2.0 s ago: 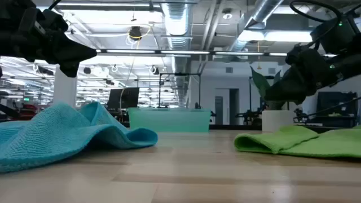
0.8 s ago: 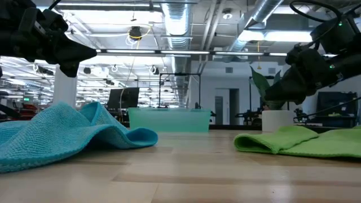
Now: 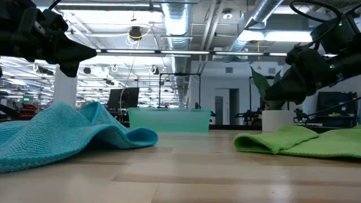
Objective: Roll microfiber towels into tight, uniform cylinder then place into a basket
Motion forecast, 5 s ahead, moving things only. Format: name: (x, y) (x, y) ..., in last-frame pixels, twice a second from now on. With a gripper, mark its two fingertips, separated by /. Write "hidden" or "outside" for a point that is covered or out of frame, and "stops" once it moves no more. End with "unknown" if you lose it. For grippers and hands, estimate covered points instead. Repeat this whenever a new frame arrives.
robot's left gripper: (96, 53)/(96, 52) (96, 53)/(96, 52) (96, 53)/(96, 52) (96, 53)/(96, 53) (96, 53)/(96, 53) (96, 53)/(96, 53) (96, 56)/(96, 55) (100, 69)/(96, 62) (99, 70)/(95, 60) (97, 68)/(92, 58) (98, 50)/(91, 40)

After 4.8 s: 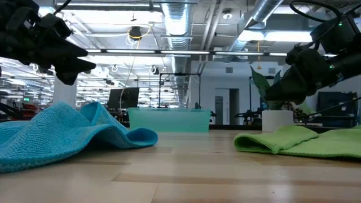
robot's left gripper: (95, 66)/(87, 55) (100, 39)/(95, 31) (95, 82)/(88, 79) (87, 101)/(76, 102) (93, 76)/(83, 74) (90, 101)/(78, 103) (76, 115)/(62, 119) (80, 114)/(65, 119) (86, 119)/(73, 126) (80, 125)/(79, 126) (81, 118)/(81, 118)

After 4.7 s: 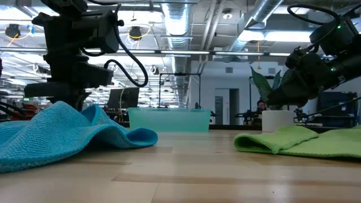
robot's left gripper: (76, 127)/(75, 128) (87, 104)/(87, 104) (74, 91)/(74, 91) (64, 92)/(64, 92) (64, 92)/(64, 92) (61, 93)/(61, 93) (59, 93)/(59, 93) (58, 93)/(58, 93) (56, 93)/(56, 93) (65, 92)/(65, 92) (66, 92)/(66, 92)
robot's right gripper: (267, 98)/(267, 104) (267, 98)/(266, 104) (265, 97)/(265, 103) (253, 67)/(255, 78) outside/(241, 1) (216, 17)/(213, 35) (166, 27)/(168, 45) (123, 57)/(135, 72) (105, 75)/(122, 90) (98, 105)/(118, 114) (104, 119)/(124, 126)

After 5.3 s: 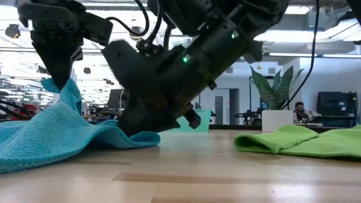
blue microfiber towel: (64, 133) (74, 131) (107, 111) (142, 96) (173, 77) (190, 63) (189, 64) (188, 65) (198, 68) (217, 74) (235, 80)
robot's left gripper: (66, 92)/(66, 92) (65, 92)/(65, 92) (76, 45)/(76, 45) (91, 13)/(91, 13) outside outside outside outside outside (145, 4)/(144, 0) (148, 25)/(146, 21)
robot's right gripper: (116, 136)/(127, 139) (143, 130)/(145, 130) (183, 76)/(183, 77) (210, 8)/(210, 8) outside outside outside outside outside outside outside

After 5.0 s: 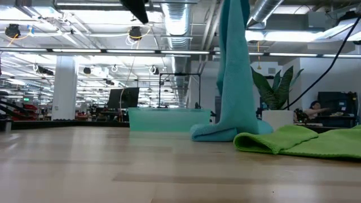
blue microfiber towel: (235, 80) (232, 80) (229, 80) (226, 80) (221, 80) (218, 80) (218, 80) (218, 80) (214, 78) (201, 73) (189, 67)
robot's left gripper: (148, 25)/(146, 21) (188, 23)/(189, 20) (206, 28)/(208, 26) (205, 32)/(207, 30) (199, 52)/(201, 51) (187, 75)/(189, 75) (182, 81)/(184, 81) (183, 83)/(184, 83) (166, 82)/(166, 82) (142, 14)/(142, 14) outside
robot's right gripper: outside outside (222, 1)/(222, 1) (220, 1)/(220, 1) outside outside outside outside outside outside outside

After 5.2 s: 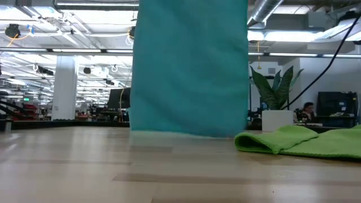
blue microfiber towel: (191, 63) (198, 60) (190, 60) (176, 63) (168, 65) (161, 69) (168, 76) (155, 103) (154, 79) (158, 68) (165, 69)
robot's left gripper: outside outside outside outside outside (73, 4)/(73, 4) (90, 26)/(90, 26) (88, 69)/(88, 69) (64, 36)/(64, 36) (17, 10)/(17, 10) (28, 6)/(28, 6)
robot's right gripper: outside outside outside outside outside outside (238, 11)/(238, 11) (237, 69)/(237, 69) (248, 2)/(247, 2) outside outside

